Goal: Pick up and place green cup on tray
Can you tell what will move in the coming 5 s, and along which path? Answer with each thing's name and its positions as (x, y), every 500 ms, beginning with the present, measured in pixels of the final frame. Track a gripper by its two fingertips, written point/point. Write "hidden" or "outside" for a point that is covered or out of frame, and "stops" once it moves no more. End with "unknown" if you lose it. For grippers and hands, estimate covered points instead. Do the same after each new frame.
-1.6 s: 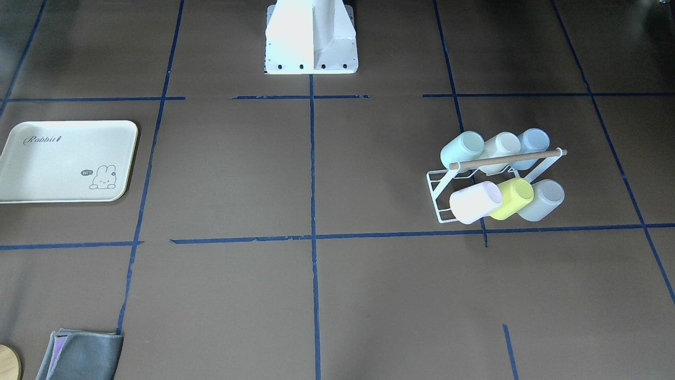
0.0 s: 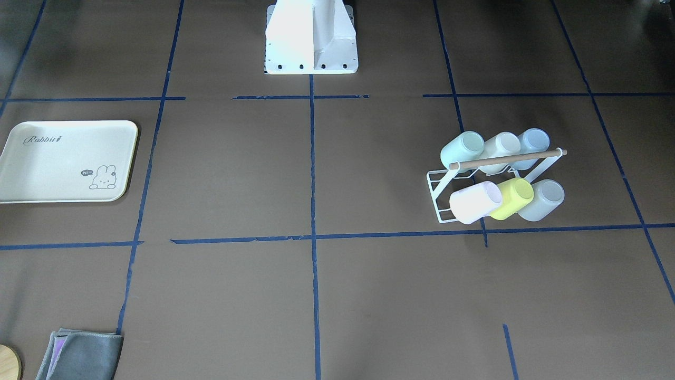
robot's right gripper: outside outside outside (5, 146)/outside (27, 151)/outside (28, 151)/outside (27, 152)/outside (18, 153)/outside (15, 154)/outside stops

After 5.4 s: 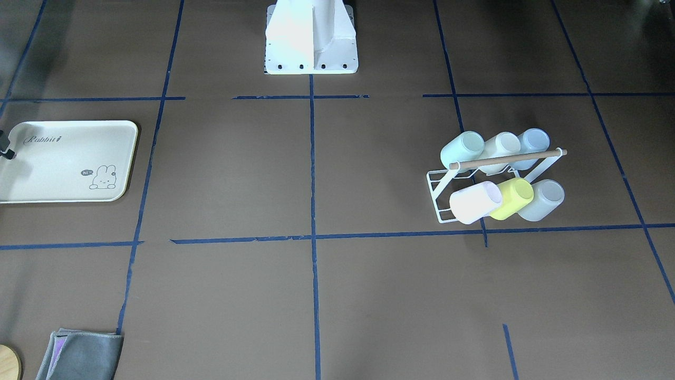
white rabbit tray: (65, 161) (66, 162) (68, 164) (71, 166) (76, 168) (118, 169) (206, 168) (293, 166) (308, 165) (312, 164) (313, 166)
robot's right gripper: (11, 155)/(0, 154) (11, 155)/(2, 154) (9, 154)/(7, 154) (3, 149)/(2, 150) (7, 152)/(5, 152) (63, 173)/(61, 173) (163, 174)/(161, 174) (235, 156)/(233, 157) (250, 151)/(249, 151) (254, 149)/(246, 151) (247, 150)/(218, 154)

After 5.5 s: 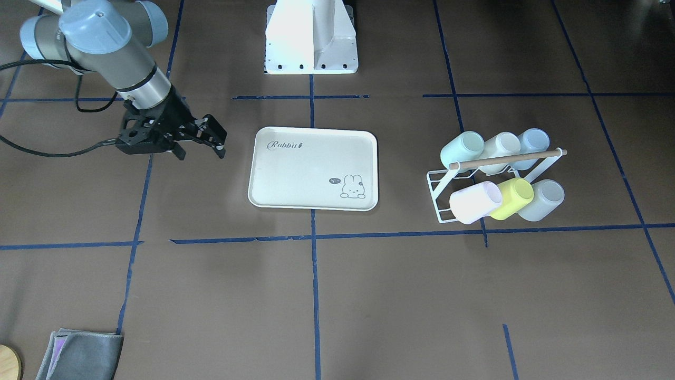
robot's left gripper: outside (662, 119)/(606, 99) (594, 107)/(563, 92) (502, 104)/(513, 87) (461, 112)/(481, 95) (452, 120)/(477, 104) (442, 133)/(472, 117) (441, 145)/(471, 130) (447, 156)/(475, 142) (454, 163)/(481, 148) (452, 167)/(480, 151)
robot's right gripper: (203, 157)/(164, 158) (158, 166)/(115, 167) (96, 167)/(49, 171) (81, 164)/(35, 169) (76, 162)/(31, 166) (74, 161)/(29, 165) stops

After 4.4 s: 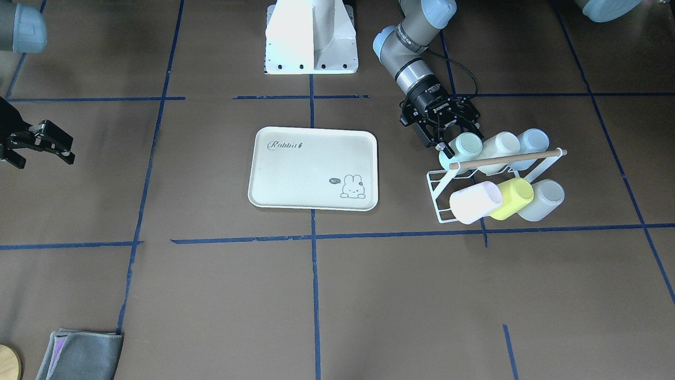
pale green cup: (460, 152) (461, 153) (463, 153) (462, 153) (462, 153) (463, 152) (462, 147) (467, 142) (476, 137) (478, 132) (474, 122)
robot's left gripper: (453, 162)/(481, 147) (453, 165)/(481, 150) (451, 172)/(478, 157) (454, 175)/(481, 159) (456, 177)/(480, 163) (458, 177)/(480, 165) (456, 171)/(479, 159) (457, 170)/(479, 157) (468, 164)/(491, 152) (474, 156)/(497, 144) (475, 145)/(498, 134)

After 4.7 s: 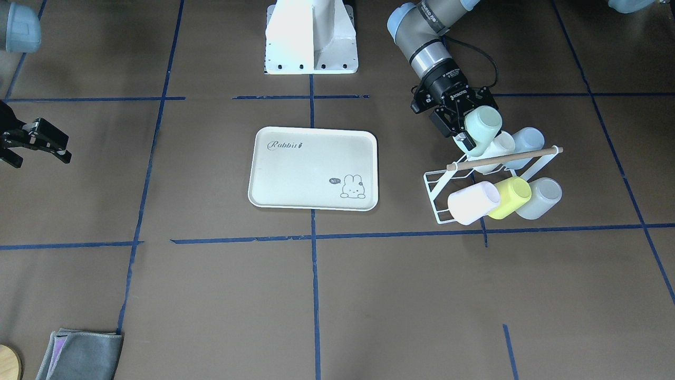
pale green cup: (479, 130) (471, 117) (455, 109) (420, 110) (394, 118) (369, 126) (348, 134) (336, 143) (325, 151) (319, 156) (319, 159)
robot's left gripper: (473, 153)/(497, 141) (471, 138)/(494, 129) (442, 131)/(451, 131) (420, 129)/(410, 131) (391, 145)/(374, 143) (376, 158)/(358, 155) (349, 157)/(327, 148) (319, 165)/(297, 150) (318, 176)/(297, 162) (322, 179)/(300, 166) (323, 181)/(302, 169)

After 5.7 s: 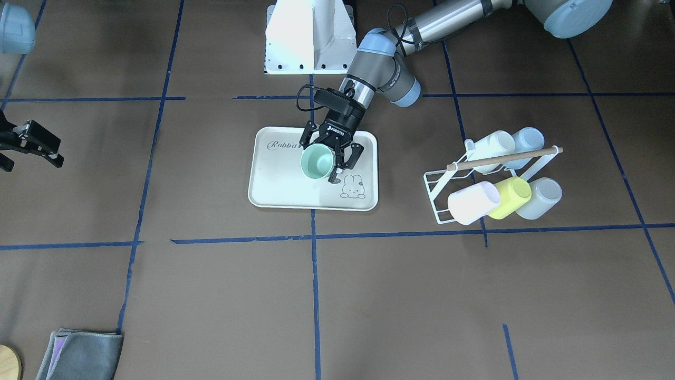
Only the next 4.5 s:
robot's left gripper: (326, 184)/(302, 170) (327, 183)/(301, 169) (326, 179)/(296, 161) (320, 161)/(287, 143) (367, 177)/(327, 157) (499, 229)/(447, 202) (657, 230)/(599, 209) outside/(673, 196) outside outside
robot's right gripper: (60, 163)/(14, 167) (60, 163)/(14, 167) (59, 164)/(13, 167) (58, 164)/(12, 167) (53, 164)/(7, 168) (43, 163)/outside (32, 166)/outside (4, 171)/outside outside outside

